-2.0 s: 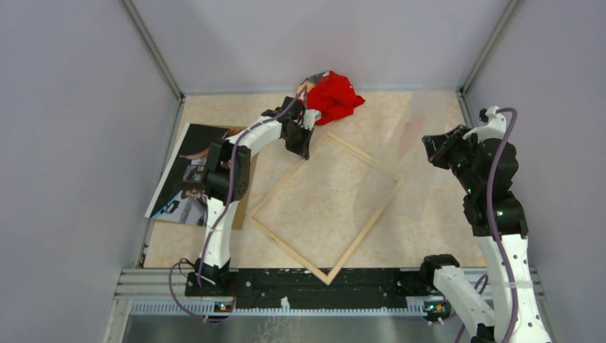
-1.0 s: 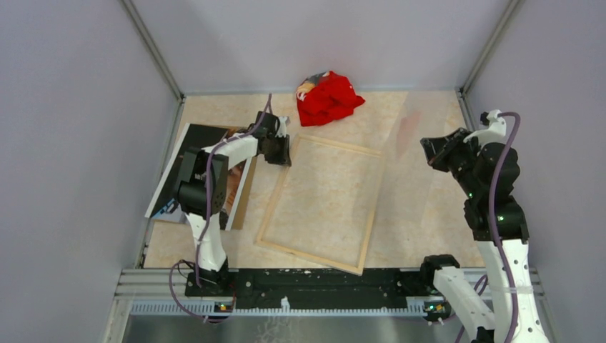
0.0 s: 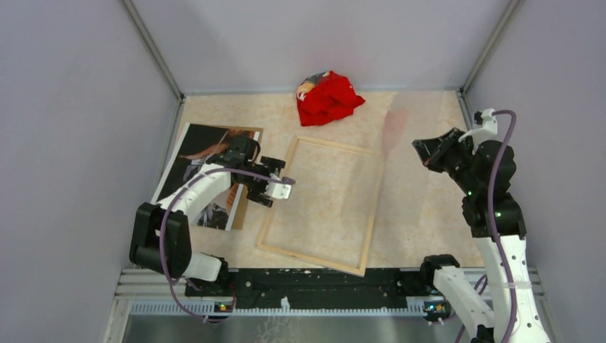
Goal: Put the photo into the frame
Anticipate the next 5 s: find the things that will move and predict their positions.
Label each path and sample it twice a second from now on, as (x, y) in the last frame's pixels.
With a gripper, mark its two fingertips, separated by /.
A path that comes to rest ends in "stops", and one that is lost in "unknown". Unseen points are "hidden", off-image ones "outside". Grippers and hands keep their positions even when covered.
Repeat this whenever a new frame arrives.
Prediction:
clear plastic sheet: (390, 164) (389, 162) (388, 161) (389, 161) (390, 161) (389, 162) (380, 166) (362, 174) (345, 182) (333, 188) (332, 189)
robot's left gripper: (278, 171)/(270, 195) (287, 185)/(269, 202) (289, 183)/(274, 195) (291, 176)/(278, 187) (291, 178)/(282, 187) (289, 177)/(280, 187) (288, 156)/(280, 180) (243, 122)/(260, 140) (248, 154)/(262, 164) (264, 167)/(271, 173) (276, 183)/(279, 184)
robot's right gripper: (416, 140)/(416, 140) (415, 140)/(415, 140) (414, 140)/(414, 140) (414, 140)/(414, 140) (415, 140)/(415, 140) (415, 140)/(415, 140) (407, 140)/(407, 140) (358, 139)/(358, 139) (350, 163)/(350, 163) (357, 169)/(357, 169) (355, 166)/(355, 166)

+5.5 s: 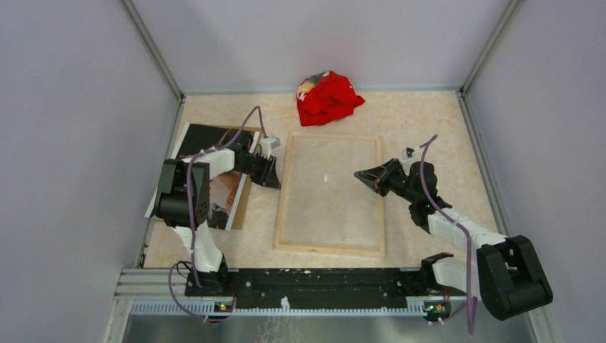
robot's right gripper: (356, 172)/(356, 172) (357, 179)/(357, 179) (359, 182)/(359, 182) (358, 180)/(358, 180) (356, 167)/(356, 167) (352, 163)/(352, 163) (349, 159)/(349, 159) (345, 157)/(345, 157) (346, 164)/(346, 164) (357, 171)/(357, 171) (357, 176)/(357, 176)

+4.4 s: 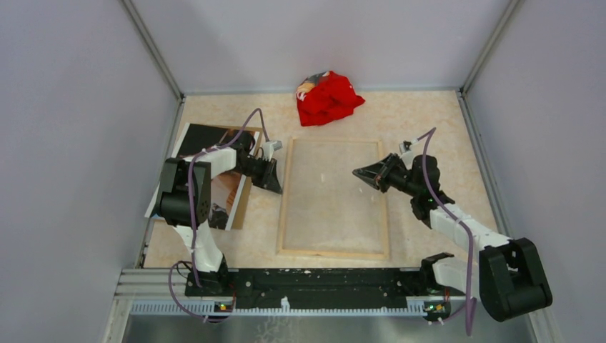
robot's right gripper: (354, 170)/(354, 170) (357, 175)/(357, 175) (355, 174)/(355, 174) (347, 173)/(347, 173) (346, 173)/(346, 173) (348, 176)/(348, 176) (353, 177)/(353, 177) (355, 178)/(355, 178) (357, 182)/(357, 182) stops

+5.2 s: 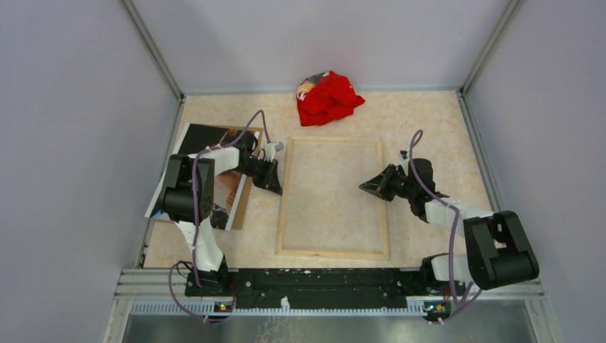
robot's right gripper: (360, 186)/(360, 186) (358, 182)/(358, 182) (353, 177)/(353, 177) (353, 176)/(353, 176) (354, 178)/(354, 178) (355, 182)/(355, 182) (353, 183)/(353, 183) (356, 188)/(358, 189) (354, 186)/(367, 189) (360, 189)/(374, 192) (363, 189)/(377, 191)

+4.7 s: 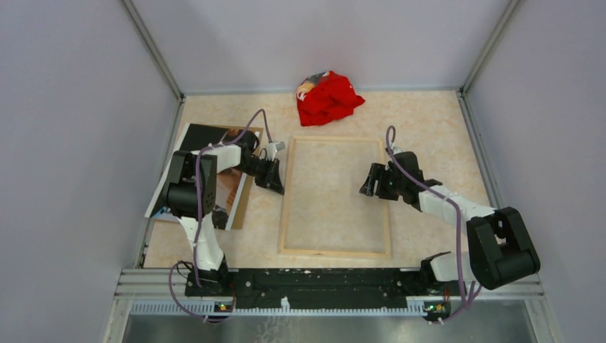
robot's left gripper: (284, 193)/(285, 193) (284, 193)/(285, 193) (285, 193)/(285, 193) (285, 193)/(285, 193) (283, 194)/(283, 194) (284, 196)/(285, 196) (273, 177)/(277, 179) (183, 154)/(206, 159) (152, 155)/(163, 157) (158, 159)/(159, 159) (165, 164)/(165, 164)
robot's right gripper: (361, 190)/(375, 193) (364, 187)/(379, 189) (368, 182)/(385, 184) (375, 174)/(392, 178) (373, 170)/(386, 179) (371, 163)/(383, 172) (369, 151)/(387, 162) (317, 146)/(337, 151) (291, 180)/(313, 178) (293, 186)/(310, 184) (293, 188)/(310, 187)

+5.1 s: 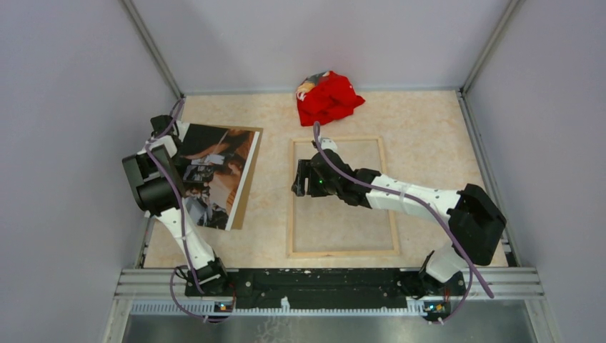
printed photo: (205, 175) (212, 176) (220, 177) (229, 178) stops
brown backing board: (212, 176) (215, 176) (220, 175) (228, 176) stops
robot's left gripper: (166, 165)/(166, 165) (168, 169)/(168, 169) (178, 172)/(178, 172) (187, 174)/(187, 174) (186, 175)/(186, 175) (191, 175)/(191, 175) (191, 175)/(191, 175) (193, 176)/(193, 176) (206, 178)/(207, 178) (205, 166)/(206, 166) (186, 167)/(188, 167)
robot's right gripper: (293, 188)/(310, 187) (293, 187)/(310, 187) (285, 188)/(302, 187) (261, 185)/(278, 186) (261, 187)/(278, 189) (258, 187)/(274, 189) (258, 187)/(273, 189) (259, 188)/(274, 191) (254, 189)/(269, 193) (259, 188)/(274, 193) (265, 183)/(281, 187)

